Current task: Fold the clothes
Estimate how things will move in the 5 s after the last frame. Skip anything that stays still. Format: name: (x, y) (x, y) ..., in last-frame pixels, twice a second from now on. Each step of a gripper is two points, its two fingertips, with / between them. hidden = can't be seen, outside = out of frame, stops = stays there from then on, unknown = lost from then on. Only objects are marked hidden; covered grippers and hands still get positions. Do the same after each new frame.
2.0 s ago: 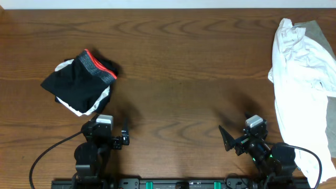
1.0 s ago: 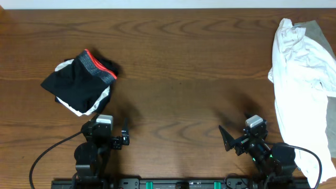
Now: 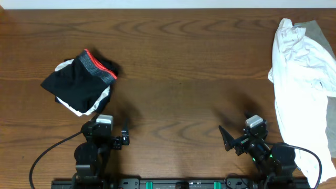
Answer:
white T-shirt with black lettering: (303, 96) (303, 96) (303, 96) (303, 96) (303, 96) (303, 96) (303, 96) (303, 96) (302, 94) (300, 91) (298, 87)
robot's left gripper: (99, 114)/(126, 118) (99, 114)/(126, 118) (99, 114)/(126, 118) (99, 114)/(126, 118) (104, 114)/(130, 119) (111, 113)/(135, 117) (108, 90)/(133, 87) (111, 85)/(136, 82) (111, 89)/(136, 85) stops
robot's right gripper: (219, 126)/(243, 113) (219, 126)/(243, 113) (219, 126)/(243, 113) (219, 126)/(243, 113) (219, 126)/(242, 113) (217, 125)/(238, 109) (226, 107)/(251, 104) (255, 63)/(276, 70) (297, 43)/(314, 56) (294, 56)/(300, 61) (288, 41)/(288, 41)

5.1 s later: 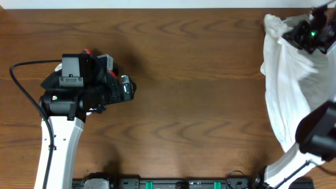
white T-shirt with black lettering: (297, 87) (247, 96) (196, 89) (196, 89) (196, 89) (196, 89) (197, 89) (192, 95) (185, 99) (183, 83) (180, 78)
robot's left gripper: (111, 89)/(136, 86) (93, 70)/(123, 68) (81, 78)/(114, 75) (121, 76)/(146, 81) (160, 74)/(179, 84) (165, 84)/(170, 88) (148, 84)/(149, 85) (128, 97)/(128, 97) (126, 92)/(126, 92) (120, 72)/(121, 72) (94, 64)/(95, 64)
robot's right gripper: (282, 34)/(282, 34) (197, 48)/(198, 48) (179, 64)/(192, 61) (220, 56)/(235, 58) (228, 78)/(244, 83) (228, 78)/(244, 83) (230, 78)/(247, 83) (239, 83)/(255, 88) (241, 98)/(242, 98) (249, 64)/(249, 64) (295, 65)/(295, 65)

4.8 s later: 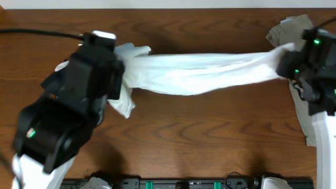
white T-shirt with black lettering: (181, 74) (179, 85) (181, 83) (178, 106) (185, 104) (190, 91) (190, 91) (190, 91) (190, 91) (185, 82) (181, 79)
robot's left gripper: (100, 61)/(101, 61) (96, 65)/(98, 65) (116, 53)/(117, 54) (81, 100)/(82, 100) (126, 37)/(126, 38) (124, 43)/(143, 50) (142, 87)/(154, 92) (170, 124)/(177, 128) (176, 125)/(177, 126) (160, 87)/(161, 87) (149, 82)/(155, 83)
robot's right gripper: (289, 58)/(289, 58) (290, 67)/(290, 67) (288, 68)/(288, 68) (304, 83)/(304, 83) (293, 70)/(293, 70) (269, 65)/(285, 74) (249, 78)/(261, 82) (245, 84)/(259, 88) (246, 84)/(260, 88) (247, 83)/(262, 87) (244, 97)/(260, 103)

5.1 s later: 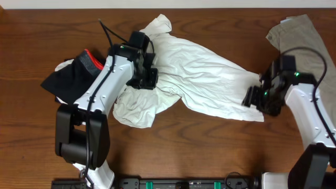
white T-shirt with black lettering: (180, 79) (180, 79) (180, 79) (181, 77) (182, 75) (180, 76) (180, 77) (180, 77) (183, 82) (188, 87) (193, 92)
robot's left gripper: (149, 87)/(155, 88) (171, 105)/(179, 110) (168, 101)/(176, 106) (160, 97)/(160, 97) (142, 83)/(143, 84) (137, 82)/(138, 83) (137, 82)/(138, 82) (137, 81)/(138, 82) (136, 81)/(136, 81) (107, 50)/(108, 50) (114, 66)/(115, 67)
robot's right gripper: (242, 105)/(258, 111) (240, 108)/(255, 116) (240, 108)/(255, 115) (240, 108)/(255, 116) (238, 111)/(256, 119) (232, 117)/(247, 128) (233, 121)/(242, 130) (237, 128)/(237, 129) (244, 111)/(244, 111) (303, 46)/(303, 46) (322, 35)/(322, 35)

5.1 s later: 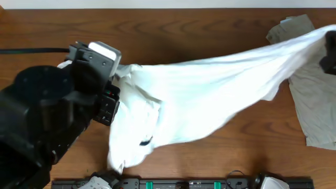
white T-shirt with black lettering: (194, 93) (214, 92) (212, 92) (213, 83) (206, 83) (202, 91) stops
robot's left gripper: (113, 69)/(114, 69) (109, 78)/(110, 78) (106, 73)/(108, 74) (130, 19)/(131, 19) (127, 7)/(147, 16) (76, 29)/(110, 36) (107, 60)/(125, 63) (100, 112)/(119, 113) (128, 98)/(141, 98) (140, 113)/(151, 114) (121, 128)/(133, 129)
robot's right gripper: (333, 30)/(333, 30) outside outside (324, 29)/(324, 29) (288, 19)/(304, 27) (292, 42)/(312, 51) (263, 68)/(282, 75) (255, 78)/(273, 83) (245, 65)/(248, 66) (273, 91)/(282, 97) (283, 95)/(295, 104)

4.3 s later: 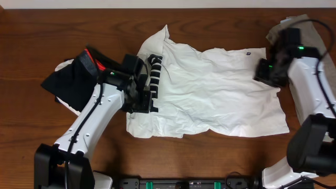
robot's left gripper: (139, 107)/(150, 108) (125, 127)/(137, 129) (129, 132)/(145, 130) (137, 138)/(153, 132) (146, 125)/(146, 125) (130, 101)/(131, 101) (128, 101)/(129, 101) (128, 101)/(128, 101) (128, 101)/(128, 101) (127, 97)/(129, 97) (130, 127)/(130, 127)
robot's right gripper: (255, 79)/(264, 82) (279, 97)/(289, 105) (284, 97)/(300, 109) (279, 97)/(295, 108) (278, 96)/(295, 107) (263, 117)/(277, 128) (255, 136)/(266, 147) (258, 143)/(269, 155) (262, 149)/(262, 149) (277, 121)/(277, 121) (274, 117)/(274, 117)

